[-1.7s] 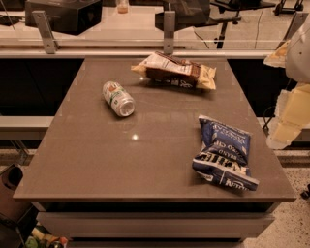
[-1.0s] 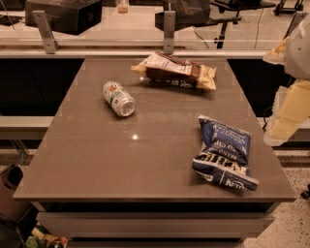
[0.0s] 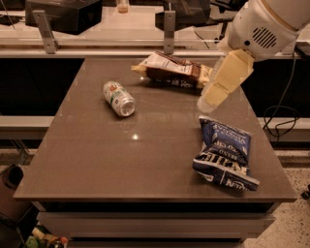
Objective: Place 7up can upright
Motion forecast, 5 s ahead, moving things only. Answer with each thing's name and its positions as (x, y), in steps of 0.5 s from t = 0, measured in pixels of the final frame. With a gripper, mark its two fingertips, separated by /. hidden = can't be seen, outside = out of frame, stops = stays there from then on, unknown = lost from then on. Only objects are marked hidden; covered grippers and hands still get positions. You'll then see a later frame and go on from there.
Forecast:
robot gripper with yellow fingers: (203, 108)/(218, 46) (172, 101)/(201, 35) (145, 89)/(195, 42) (129, 79)/(195, 51) (116, 79)/(182, 51) (98, 82)/(162, 54) (87, 92)/(150, 64) (82, 99)/(142, 72) (84, 98)/(142, 74) (87, 102)/(143, 74) (91, 101)/(146, 75)

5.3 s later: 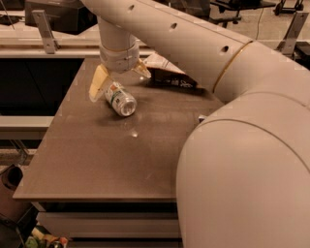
white and green 7up can: (120, 98) (120, 98) (119, 99) (117, 100) (114, 101) (113, 100) (112, 99) (115, 99) (126, 97) (136, 92) (143, 85)
robot gripper with yellow fingers: (93, 100)/(149, 76) (87, 102)/(144, 79) (89, 105)/(138, 84) (96, 109)/(132, 91) (102, 113)/(126, 98) (102, 112)/(124, 97) (102, 111)/(123, 96) (105, 110)/(126, 96) (115, 107)/(137, 94) (124, 101)/(146, 89) (132, 93)/(152, 81)

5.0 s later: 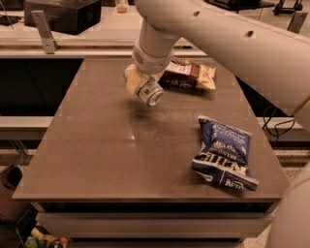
white and green 7up can: (143, 85) (148, 75) (147, 67) (143, 62) (133, 63) (125, 67) (117, 73) (111, 76) (109, 78) (108, 82) (108, 84)
robot gripper with yellow fingers: (132, 93)/(152, 81) (135, 83)/(154, 70) (133, 74)/(152, 62) (128, 70)/(147, 57) (119, 71)/(137, 58) (111, 74)/(129, 61) (104, 79)/(121, 66) (98, 81)/(115, 68) (95, 82)/(113, 70) (94, 83)/(112, 73) (95, 85)/(112, 75)

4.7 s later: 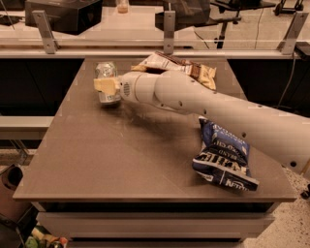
white and green 7up can: (108, 83) (108, 84) (109, 85) (109, 85) (109, 85) (116, 81) (122, 74) (125, 70) (122, 74) (118, 79) (114, 86)
robot gripper with yellow fingers: (95, 84)/(112, 74) (95, 86)/(112, 76) (95, 87)/(113, 76) (96, 87)/(114, 76) (96, 87)/(114, 76) (103, 83)/(121, 73) (109, 78)/(129, 69) (111, 75)/(132, 66) (108, 79)/(130, 70) (104, 84)/(126, 74) (100, 91)/(123, 80)

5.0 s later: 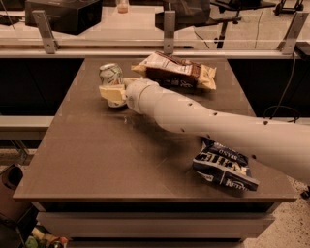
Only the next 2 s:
white and green 7up can: (114, 86) (113, 85) (115, 84) (112, 81) (98, 79)
robot gripper with yellow fingers: (100, 91)/(123, 80) (100, 90)/(122, 80) (102, 88)/(124, 78) (100, 89)/(131, 75) (89, 95)/(141, 72)

